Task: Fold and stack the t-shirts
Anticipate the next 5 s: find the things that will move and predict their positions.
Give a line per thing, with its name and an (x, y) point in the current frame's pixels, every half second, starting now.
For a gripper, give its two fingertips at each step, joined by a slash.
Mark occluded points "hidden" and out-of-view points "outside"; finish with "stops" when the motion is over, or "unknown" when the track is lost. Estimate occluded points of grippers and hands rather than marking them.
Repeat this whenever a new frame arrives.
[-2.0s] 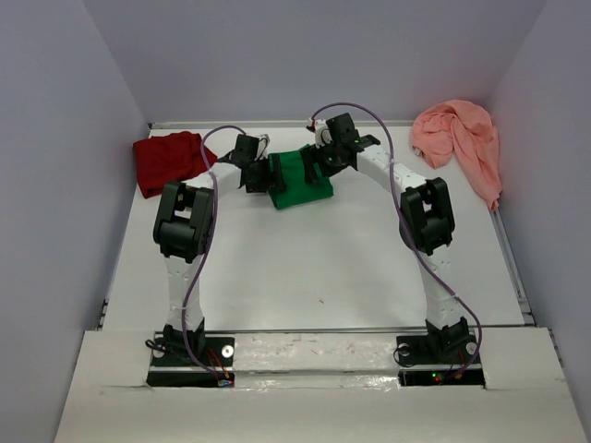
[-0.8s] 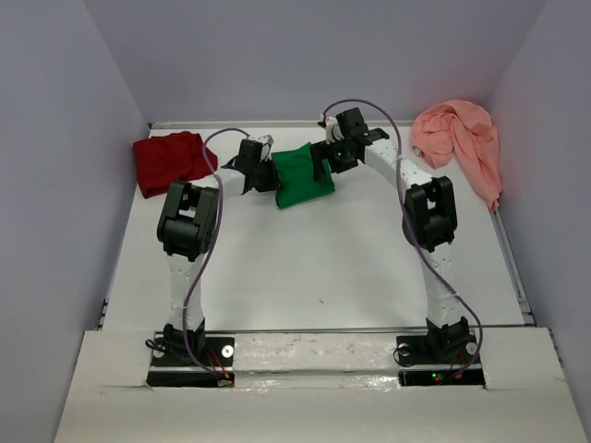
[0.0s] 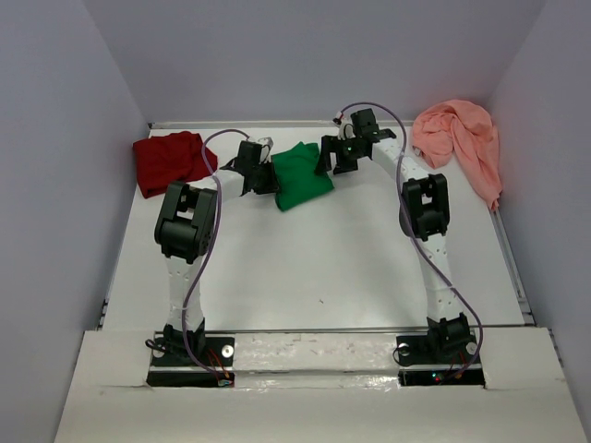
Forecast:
folded green t-shirt: (301, 176) (301, 177) (298, 180) (282, 173) (265, 166) (259, 172) (249, 185) (234, 204) (220, 216) (202, 226) (198, 224)
left gripper: (280, 191)/(278, 187) (280, 191)/(278, 188) (278, 191)/(276, 188) (260, 184)/(258, 181) (242, 176)/(240, 174) (235, 179)/(234, 176) (224, 194)/(223, 191) (204, 213)/(202, 210) (188, 228)/(186, 225) (170, 239)/(168, 236) (162, 227)/(148, 206)
right gripper: (316, 174)/(335, 174) (311, 178)/(330, 178) (310, 186)/(314, 186) (296, 178)/(300, 178) (283, 170)/(286, 170) (275, 176)/(279, 176) (267, 188)/(271, 188) (255, 207)/(259, 207) (243, 218)/(246, 217) (224, 228)/(228, 227) (232, 222)/(243, 217)

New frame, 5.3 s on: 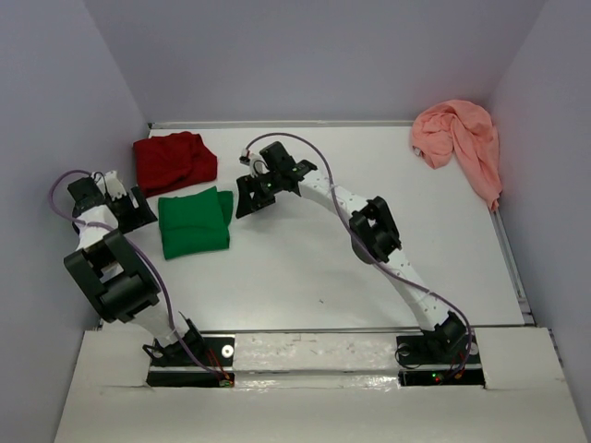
folded green t-shirt: (195, 222) (195, 222) (195, 222) (195, 222) (194, 222) (164, 224) (153, 227) stops
left gripper: (157, 220)/(137, 188) (195, 212)/(184, 198) (226, 207)/(223, 205) (229, 214)/(225, 212) (228, 220)/(225, 218) (198, 226)/(195, 224) (198, 223)/(194, 222) (195, 198)/(192, 196) (178, 200)/(171, 181) (173, 206)/(159, 174) (187, 193)/(168, 165)
right gripper: (236, 218)/(252, 210) (280, 192)/(290, 189) (317, 171)/(322, 172) (327, 171)/(331, 171) (329, 164)/(333, 165) (332, 159)/(336, 160) (333, 161)/(337, 162) (333, 174)/(337, 175) (332, 183)/(343, 185) (337, 184)/(352, 187) (347, 182)/(357, 186)

